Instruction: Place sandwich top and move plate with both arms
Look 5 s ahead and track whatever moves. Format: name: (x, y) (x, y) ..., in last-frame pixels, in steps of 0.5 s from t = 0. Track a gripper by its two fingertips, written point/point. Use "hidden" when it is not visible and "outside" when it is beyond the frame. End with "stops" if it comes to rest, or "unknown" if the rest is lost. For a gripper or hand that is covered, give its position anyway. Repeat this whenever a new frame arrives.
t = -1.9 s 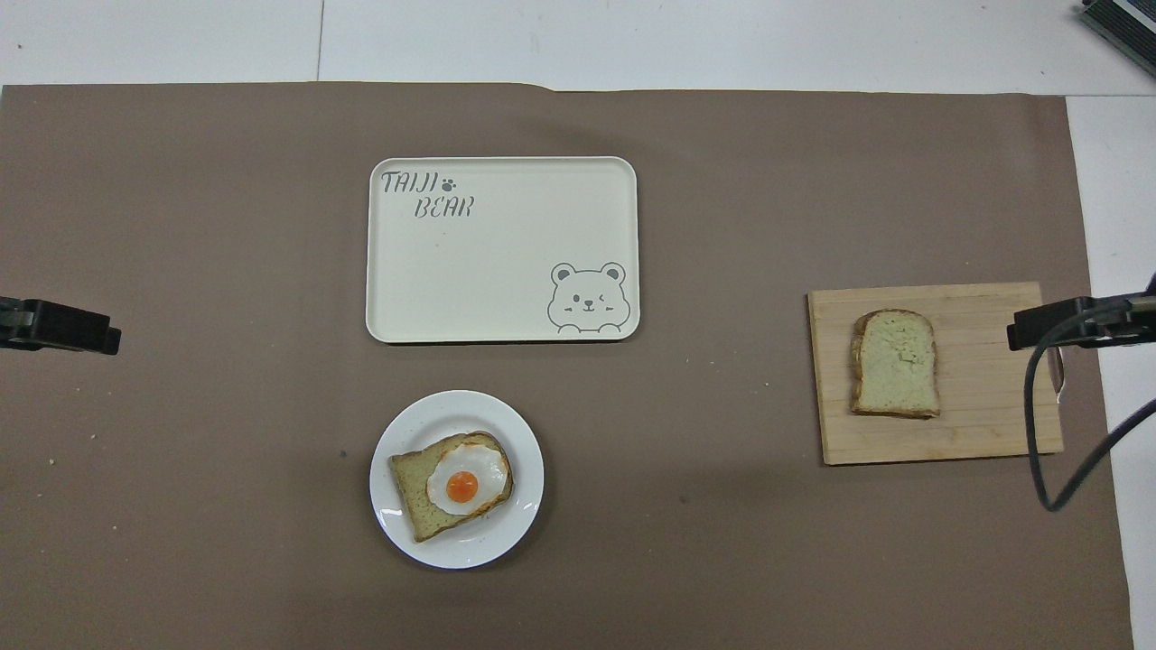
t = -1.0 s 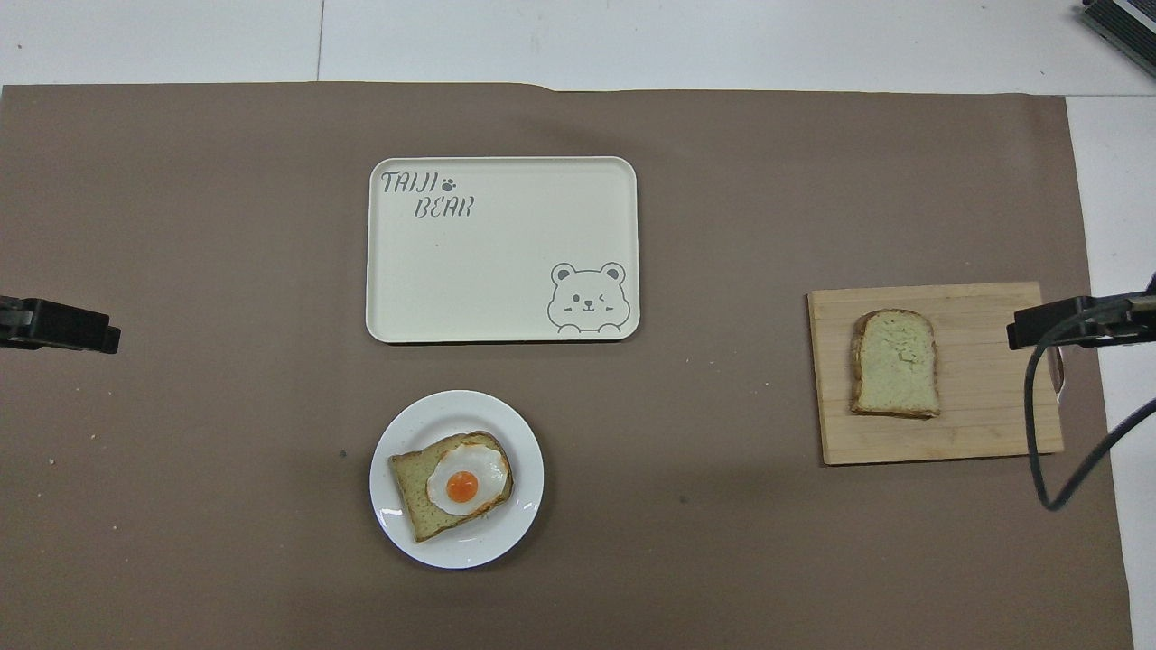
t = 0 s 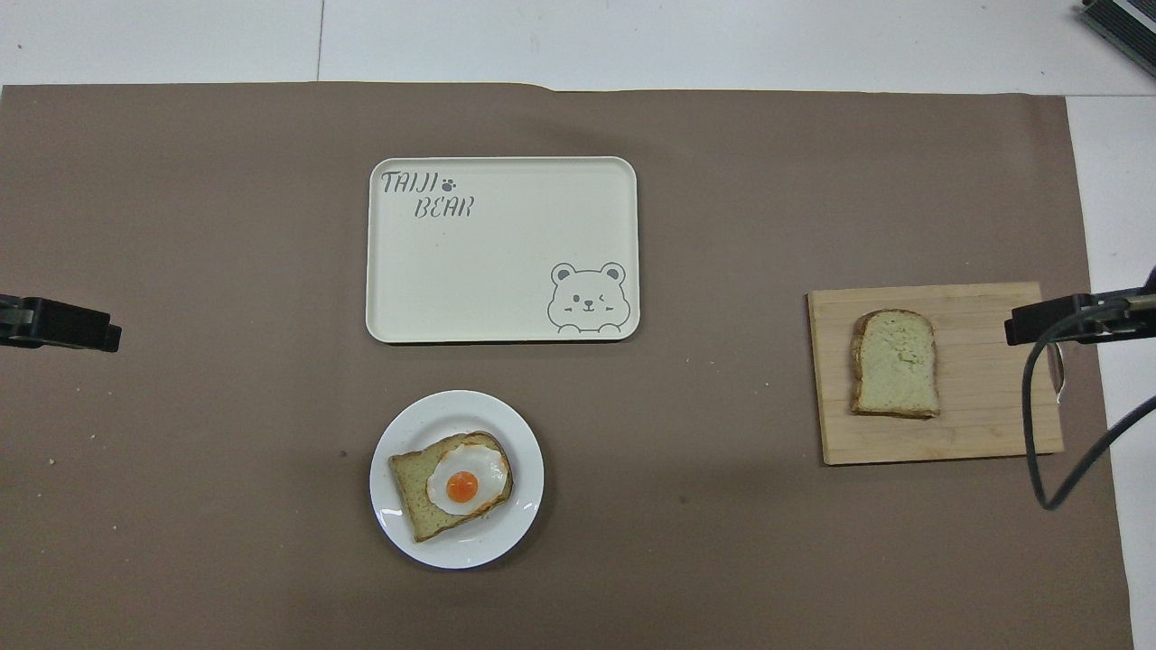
robot's right gripper: (1119, 326)/(1015, 332) (1106, 328)/(1005, 335) (1076, 327)/(982, 331) (1042, 309)/(961, 310) (998, 283)/(931, 286) (964, 299)/(907, 299) (945, 325)/(894, 324) (934, 329)/(895, 330) (919, 330)/(905, 330) (914, 328)/(907, 329) (931, 313)/(923, 314)

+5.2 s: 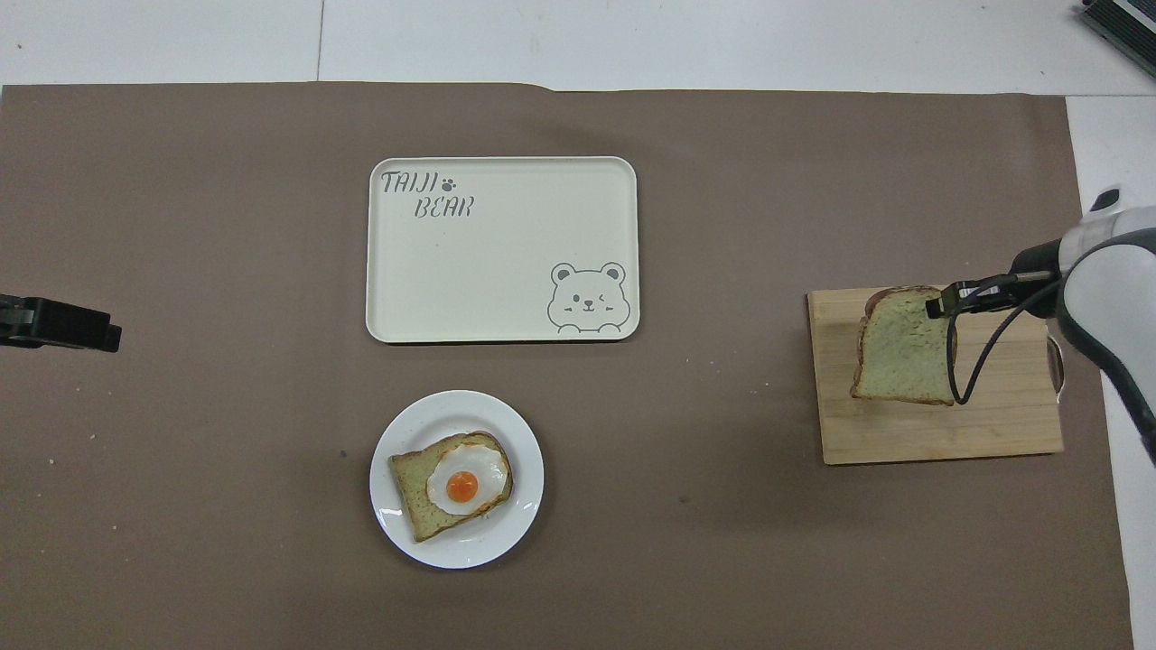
plain bread slice: (905, 347) (866, 369) (746, 389) (616, 408) (510, 436) (453, 462) (450, 459) (450, 457) (450, 448) stops
robot's left gripper: (110, 334)/(0, 327) (110, 334)/(0, 327) (110, 334)/(0, 327) (110, 334)/(0, 327) (109, 334)/(0, 327) (110, 334)/(0, 327) (111, 334)/(2, 327) (116, 335)/(7, 326) (121, 335)/(13, 326) (135, 336)/(31, 328) (226, 372)/(145, 369)
robot's right gripper: (937, 310)/(929, 310) (899, 326)/(890, 327) (774, 346)/(764, 346) (647, 366)/(637, 366) (550, 390)/(539, 390) (474, 430)/(464, 430) (479, 425)/(469, 425) (480, 419)/(470, 419) (494, 406)/(472, 407) (538, 367)/(472, 371) (634, 323)/(566, 323)

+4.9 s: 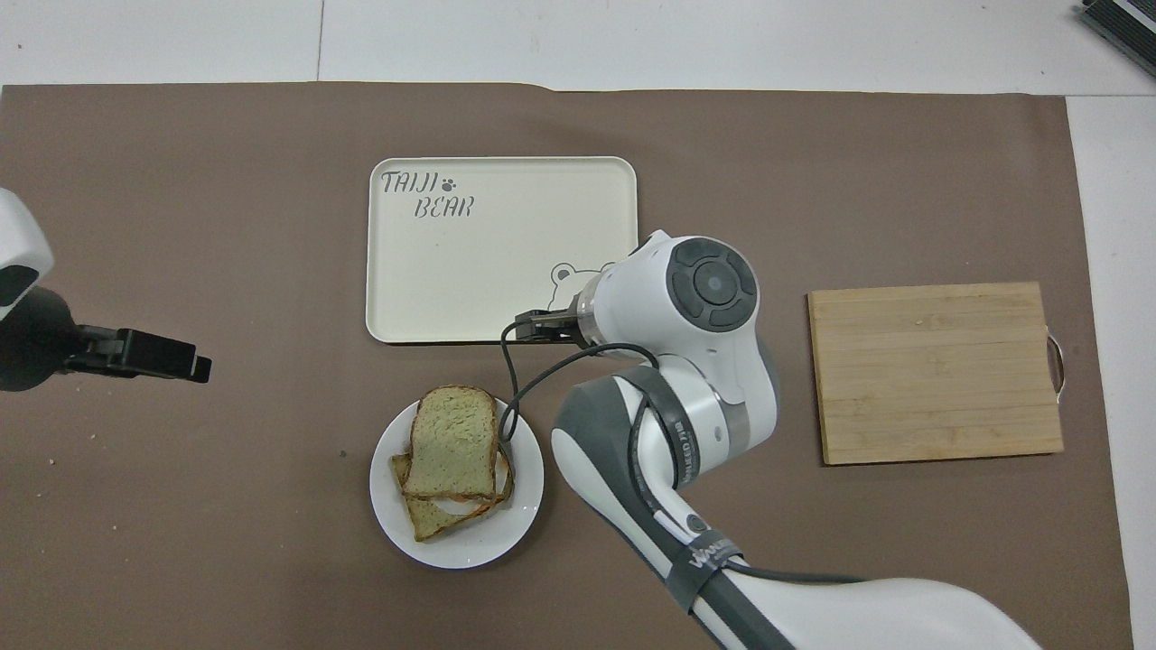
plain bread slice: (452, 444) (452, 444) (452, 444) (452, 444) (452, 444) (459, 444) (471, 442) (448, 406) (427, 287) (451, 192) (478, 189)
round white plate: (457, 478) (457, 478) (457, 478) (457, 478) (457, 478) (464, 480) (475, 480) (451, 445) (432, 329) (458, 232) (484, 225)
bread slice with fried egg: (452, 484) (452, 484) (452, 484) (452, 484) (452, 484) (459, 485) (469, 487) (444, 452) (425, 336) (449, 243) (475, 236)
robot's left gripper: (198, 365)/(110, 360) (300, 399)/(236, 406) (363, 440)/(313, 445) (377, 462)/(335, 469) (382, 469)/(356, 477) (390, 483)/(378, 486) (397, 493)/(394, 493) (369, 460)/(367, 460) (346, 344)/(345, 345) (386, 245)/(384, 246) (417, 245)/(415, 246)
robot's right gripper: (598, 332)/(531, 332) (744, 296)/(673, 289) (826, 271)/(748, 265) (945, 277)/(857, 261) (1043, 284)/(945, 266) (1122, 315)/(1016, 298) (1099, 325)/(995, 321) (1113, 322)/(1006, 322) (1132, 329)/(1023, 327) (1122, 335)/(1014, 334) (1117, 344)/(1010, 343)

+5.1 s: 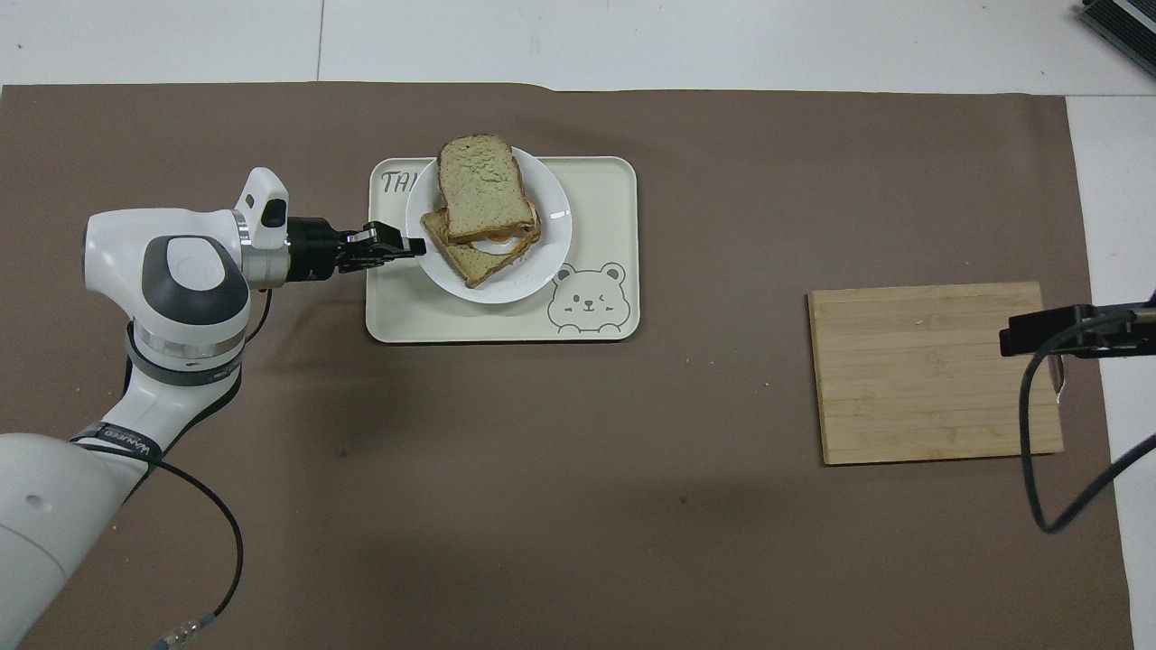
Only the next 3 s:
robot's left gripper: (420, 244)/(417, 246) (399, 223)/(361, 234) (262, 200)/(197, 199) (117, 238)/(18, 225) (68, 289)/outside (67, 300)/outside (69, 303)/outside

